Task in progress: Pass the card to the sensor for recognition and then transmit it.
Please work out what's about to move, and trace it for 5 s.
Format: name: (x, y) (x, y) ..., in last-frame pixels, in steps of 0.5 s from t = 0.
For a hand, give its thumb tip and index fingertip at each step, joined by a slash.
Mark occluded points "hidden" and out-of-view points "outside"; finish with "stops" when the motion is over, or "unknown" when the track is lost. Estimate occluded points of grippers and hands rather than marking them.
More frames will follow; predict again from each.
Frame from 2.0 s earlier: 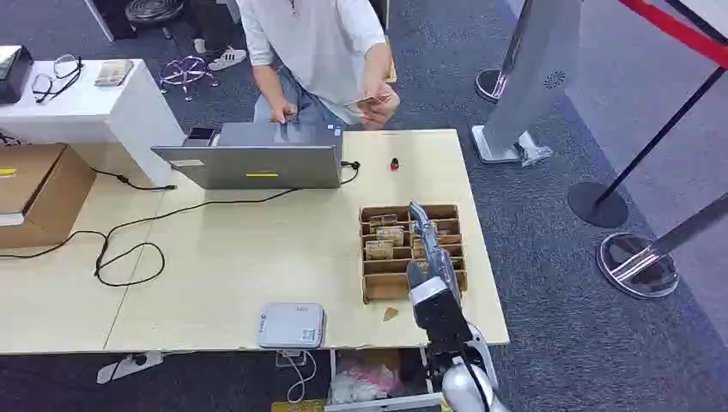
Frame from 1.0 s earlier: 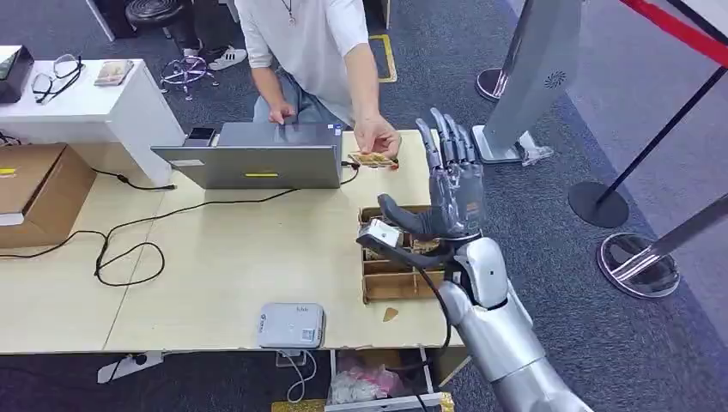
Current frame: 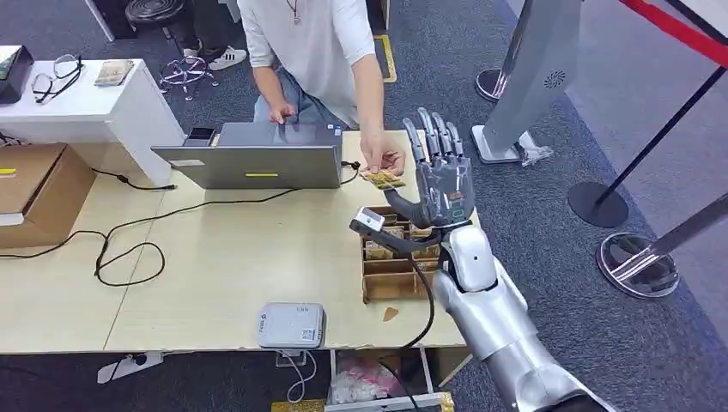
yellow printed card: (382, 179) (390, 180) (394, 178) (391, 178) (379, 188) (367, 198) (328, 237) (289, 277) (268, 304) (274, 311) (283, 309)
robot hand: (388, 191)/(406, 120) (401, 188)/(407, 124) (406, 182)/(407, 144) (407, 180)/(404, 170) (397, 188)/(395, 177) (388, 197)/(387, 184) (348, 235)/(345, 223) (308, 272)/(304, 262) (287, 296)/(280, 286) (292, 298)/(285, 287) (301, 297)/(294, 285)
human hand on the left: (292, 110)/(281, 123) (291, 110)/(281, 123) (291, 110)/(281, 123) (280, 111)/(268, 121) (252, 114)/(237, 117) (224, 116)/(206, 113) (221, 117)/(200, 118) (219, 119)/(194, 123) stops
human hand on the right: (374, 171)/(387, 173) (384, 174)/(394, 176) (387, 174)/(397, 176) (392, 169)/(403, 170) (405, 161)/(417, 161) (419, 154)/(430, 151) (416, 156)/(427, 155) (413, 159)/(425, 158) stops

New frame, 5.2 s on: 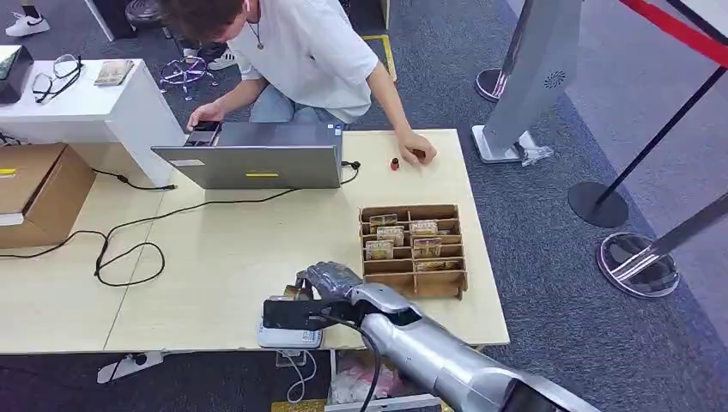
yellow printed card: (288, 305) (298, 300) (304, 302) (297, 306) (297, 308) (298, 310) (291, 301) (310, 251) (348, 178) (371, 129) (372, 115)
robot hand: (305, 296)/(299, 283) (312, 292)/(307, 280) (314, 295)/(307, 282) (306, 299)/(298, 286) (306, 302)/(297, 286) (306, 304)/(297, 288) (301, 295)/(292, 280) (320, 249)/(314, 233) (360, 181)/(357, 167) (378, 145)/(384, 120) (365, 156)/(387, 103)
human hand on the left: (217, 118)/(190, 126) (215, 118)/(189, 127) (217, 118)/(190, 126) (217, 120)/(191, 126) (211, 119)/(191, 127) (214, 121)/(189, 127) (218, 126)/(186, 132) (216, 132)/(183, 138) (213, 139)/(181, 142) stops
human hand on the right: (412, 160)/(424, 159) (412, 160)/(424, 159) (412, 160)/(424, 159) (412, 160)/(424, 159) (411, 159)/(422, 159) (411, 158)/(422, 159) (411, 158)/(422, 158) (394, 161)/(405, 165) (367, 166)/(376, 176) (356, 156)/(358, 169) (370, 123)/(358, 133)

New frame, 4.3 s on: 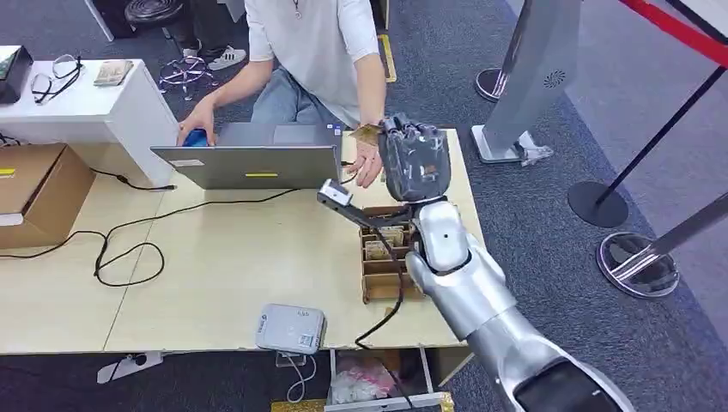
yellow printed card: (371, 134) (372, 121) (373, 107) (422, 146) stops
robot hand: (383, 141)/(382, 127) (370, 152)/(386, 110) (357, 163)/(389, 92) (383, 190)/(395, 142) (420, 231)/(415, 172) (426, 250)/(415, 183) (425, 250)/(412, 179) (418, 250)/(408, 180) (395, 259)/(402, 191) (383, 271)/(399, 203) (384, 287)/(400, 216)
human hand on the left: (212, 142)/(180, 143) (212, 142)/(179, 143) (212, 142)/(179, 143) (210, 137)/(176, 133) (260, 3)/(253, 0) (290, 11)/(301, 6) (271, 40)/(273, 40) (205, 144)/(175, 144) (209, 144)/(174, 144) stops
human hand on the right: (350, 170)/(358, 183) (365, 137)/(358, 147) (379, 104)/(358, 112) (417, 140)/(429, 139) (414, 146)/(429, 139) stops

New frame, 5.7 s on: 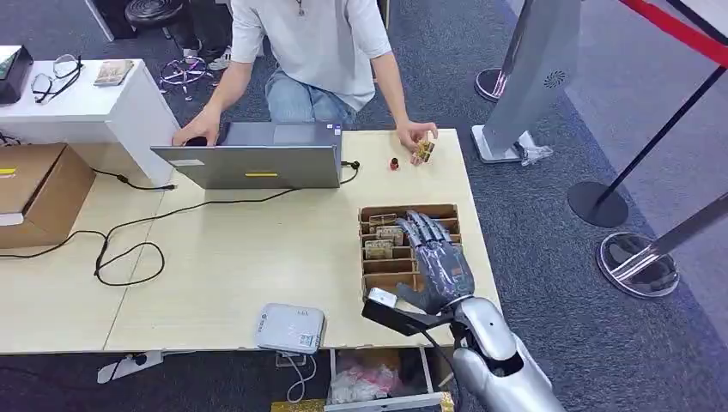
yellow printed card: (423, 150) (423, 150) (423, 150) (423, 150) (422, 150) (422, 149) (422, 149) (426, 143) (430, 144) (434, 149) (403, 145)
yellow printed card: (427, 248) (427, 248) (427, 248) (427, 248) (427, 248) (428, 249) (431, 252) (433, 247) (444, 216) (461, 167) (419, 148)
robot hand: (399, 288)/(398, 220) (405, 283)/(403, 217) (412, 279)/(408, 213) (416, 262)/(415, 220) (424, 260)/(421, 229) (430, 260)/(427, 236) (435, 255)/(432, 244) (438, 250)/(435, 237) (452, 220)/(450, 206) (472, 173)/(473, 159) (426, 154)/(427, 139)
human hand on the left: (212, 145)/(174, 143) (254, 132)/(229, 138) (297, 120)/(285, 132) (305, 118)/(292, 133) (306, 117)/(295, 127) (307, 117)/(297, 124) stops
human hand on the right: (415, 148)/(436, 135) (415, 148)/(435, 137) (415, 148)/(434, 139) (415, 148)/(433, 140) (414, 147)/(433, 140) (414, 147)/(432, 140) (414, 147)/(432, 140) (417, 141)/(429, 135) (431, 141)/(434, 142) (452, 145)/(444, 155) (419, 141)/(408, 154)

